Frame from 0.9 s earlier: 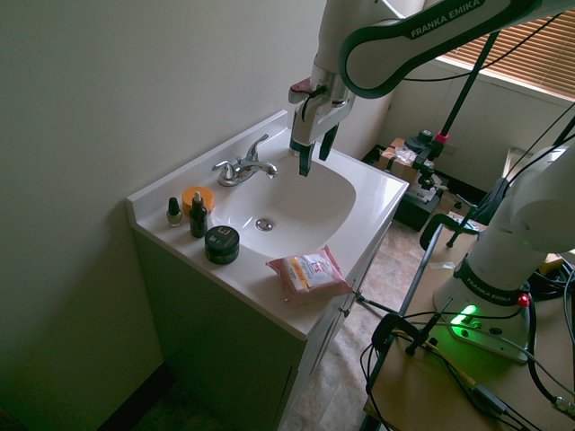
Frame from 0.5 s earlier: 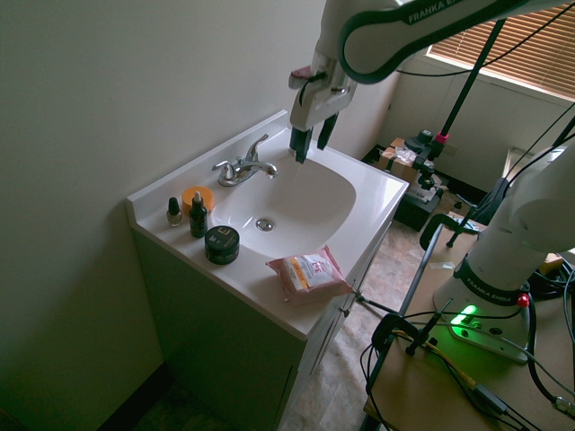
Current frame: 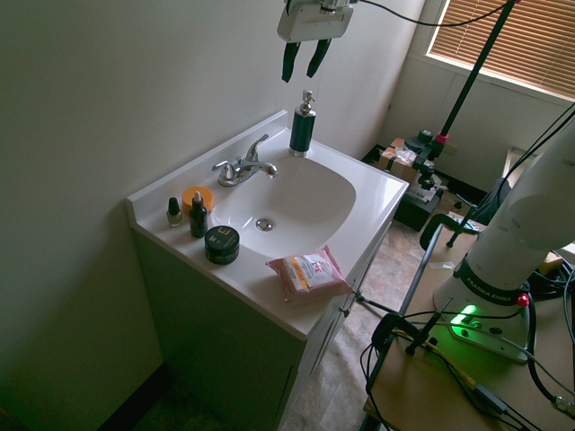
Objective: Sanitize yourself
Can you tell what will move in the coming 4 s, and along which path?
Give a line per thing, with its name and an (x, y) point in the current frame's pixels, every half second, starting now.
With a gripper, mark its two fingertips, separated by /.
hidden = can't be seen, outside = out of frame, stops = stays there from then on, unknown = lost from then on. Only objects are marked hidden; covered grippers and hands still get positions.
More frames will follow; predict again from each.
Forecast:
robot gripper: (286, 82)/(309, 77) (292, 76)/(308, 74) (297, 80)/(309, 78) (303, 84)/(309, 84) (307, 86)/(310, 86) (306, 94)/(309, 94) (306, 97)/(309, 97) (303, 75)/(306, 75) (302, 90)/(306, 88)

